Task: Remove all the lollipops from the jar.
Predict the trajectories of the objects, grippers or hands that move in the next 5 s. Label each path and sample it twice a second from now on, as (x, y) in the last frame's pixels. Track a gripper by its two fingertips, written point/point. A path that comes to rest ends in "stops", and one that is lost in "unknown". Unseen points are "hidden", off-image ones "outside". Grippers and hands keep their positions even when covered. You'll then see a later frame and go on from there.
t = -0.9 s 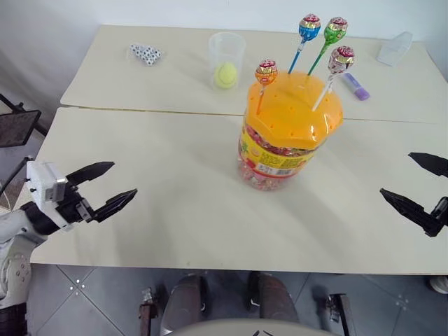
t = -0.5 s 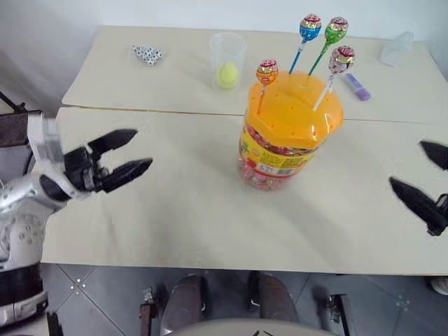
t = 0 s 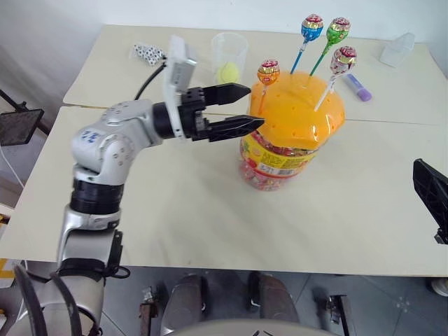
orange lollipop: (265, 83) (254, 96) (162, 157) (122, 191) (119, 197) (119, 197) hidden hidden hidden hidden (122, 193)
blue lollipop: (306, 39) (310, 38) (303, 39) (301, 39) (301, 39) (302, 38) (305, 36) (307, 34) (270, 64) (211, 121) (153, 178)
left gripper: (251, 90)/(265, 121) (253, 100)/(261, 114) (164, 160)/(167, 165) (121, 189)/(131, 196) (129, 140)/(143, 160) (170, 85)/(182, 107) (235, 65)/(245, 80) (300, 45)/(307, 53) (269, 75)/(277, 81) (200, 136)/(211, 144) (132, 198)/(145, 207)
right gripper: (447, 133)/(417, 160) (434, 141)/(405, 172) (362, 157)/(348, 206) (351, 153)/(339, 204) (362, 95)/(346, 140) (374, 68)/(358, 110) (408, 87)/(390, 122) (441, 105)/(421, 134) (427, 115)/(403, 149) (391, 127)/(374, 167) (356, 139)/(344, 186)

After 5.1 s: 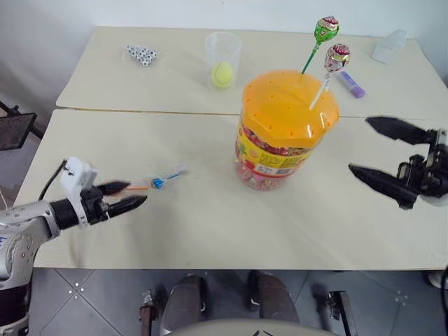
orange lollipop: (125, 189) (124, 190) (122, 191) (126, 190) (118, 194) (118, 194) (118, 194) (118, 194) (118, 194) (118, 196) hidden
pink and white lollipop: (331, 71) (332, 74) (333, 77) (442, 76) (409, 196) (393, 205) (396, 205) (400, 205) (402, 205) (397, 199) (400, 202)
green lollipop: (322, 41) (322, 41) (322, 41) (330, 42) (311, 39) (307, 39) (323, 28) (342, 13) (384, 6) (405, 178) (379, 186)
left gripper: (131, 183)/(148, 197) (146, 148)/(158, 173) (161, 112)/(168, 150) (192, 134)/(193, 181) (193, 139)/(193, 184) (155, 87)/(166, 120) (147, 84)/(157, 110) (155, 91)/(165, 119) (169, 102)/(179, 136) (192, 147)/(195, 191) (188, 153)/(190, 194)
right gripper: (365, 119)/(348, 165) (338, 101)/(327, 130) (311, 83)/(306, 95) (421, 82)/(419, 85) (409, 197)/(406, 200) (396, 116)/(375, 144) (384, 58)/(368, 78) (373, 26)/(364, 35) (388, 0)/(385, 1) (407, 182)/(404, 185) (395, 174)/(382, 186)

